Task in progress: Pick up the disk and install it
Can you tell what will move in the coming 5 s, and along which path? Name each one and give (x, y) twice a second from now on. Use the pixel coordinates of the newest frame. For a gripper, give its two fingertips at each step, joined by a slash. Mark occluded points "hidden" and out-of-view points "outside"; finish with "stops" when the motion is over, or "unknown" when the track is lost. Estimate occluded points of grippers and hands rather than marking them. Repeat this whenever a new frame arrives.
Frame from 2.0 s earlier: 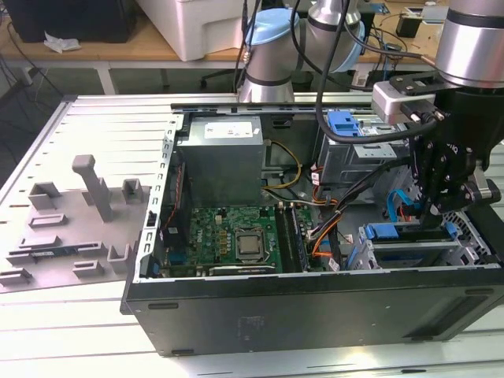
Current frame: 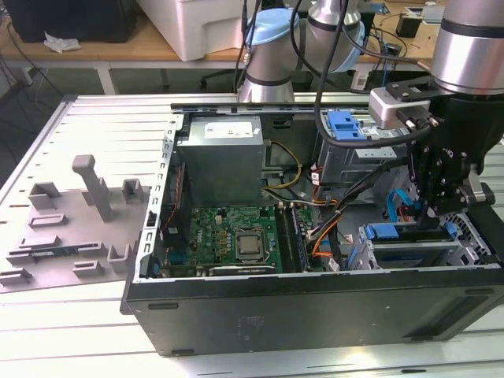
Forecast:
gripper: (425, 218)/(428, 222) (425, 218)/(428, 222) (425, 218)/(427, 222) (425, 219)/(427, 222) (425, 219)/(427, 222) (425, 219)/(427, 222) (421, 213)/(431, 227) (419, 209)/(434, 230) (419, 209)/(434, 230) (420, 207)/(436, 228) (423, 203)/(439, 224)

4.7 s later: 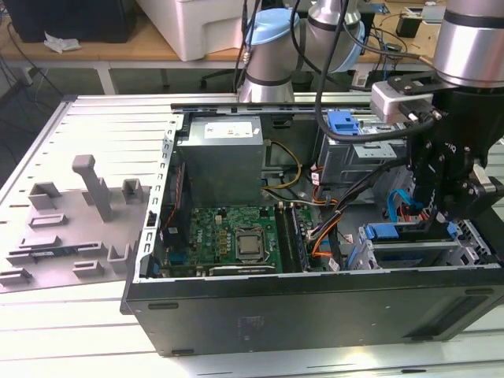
gripper: (421, 205)/(437, 226) (424, 201)/(440, 222) (425, 199)/(442, 220) (426, 198)/(443, 219) (423, 194)/(439, 215) stops

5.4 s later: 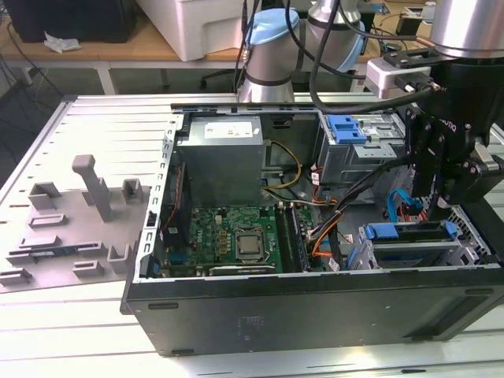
gripper: (422, 193)/(438, 214) (416, 190)/(433, 210) (413, 191)/(427, 211) (413, 193)/(424, 213) (414, 193)/(426, 213) (410, 186)/(423, 207) (410, 185)/(423, 206) (413, 187)/(426, 209) (413, 186)/(423, 208) (412, 186)/(422, 208) (405, 187)/(417, 209)

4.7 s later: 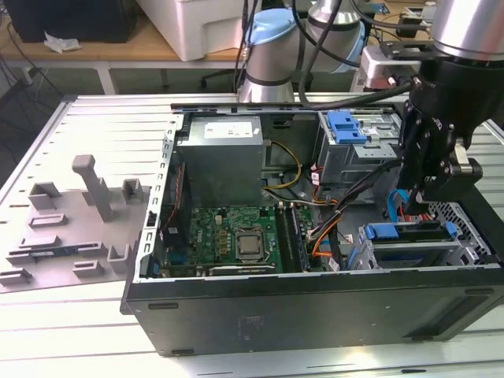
gripper: (407, 187)/(416, 209) (405, 187)/(418, 209) (405, 188)/(419, 210) (405, 189)/(417, 210) (406, 191)/(418, 213) (408, 194)/(420, 217) (408, 194)/(420, 217) (409, 195)/(420, 216) (413, 204)/(415, 208) stops

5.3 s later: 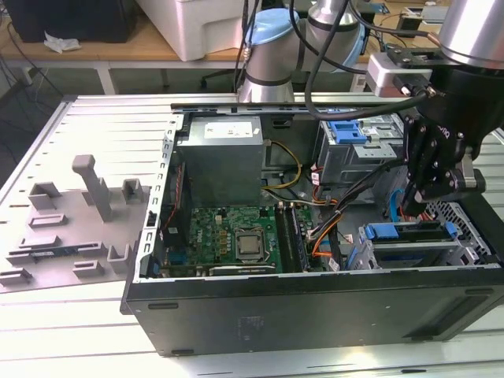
gripper: (412, 204)/(414, 207) (410, 200)/(412, 204) (409, 199)/(411, 202) (408, 197)/(410, 201) (408, 196)/(409, 199) (406, 193)/(410, 201) (404, 188)/(411, 203) (404, 188)/(411, 203) (404, 188)/(411, 204) (406, 190)/(412, 206) (407, 192)/(413, 208)

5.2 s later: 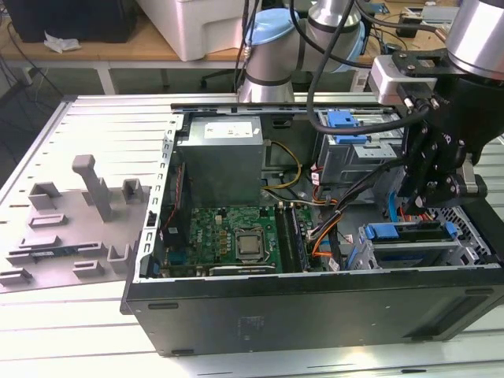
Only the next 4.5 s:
gripper: (408, 194)/(415, 210) (409, 196)/(416, 212) (409, 196)/(416, 213) (412, 203)/(413, 206) (412, 203)/(413, 207) (412, 203)/(413, 207) (411, 204)/(413, 207) (411, 204)/(412, 208) (414, 208)/(416, 212) (418, 208)/(420, 212)

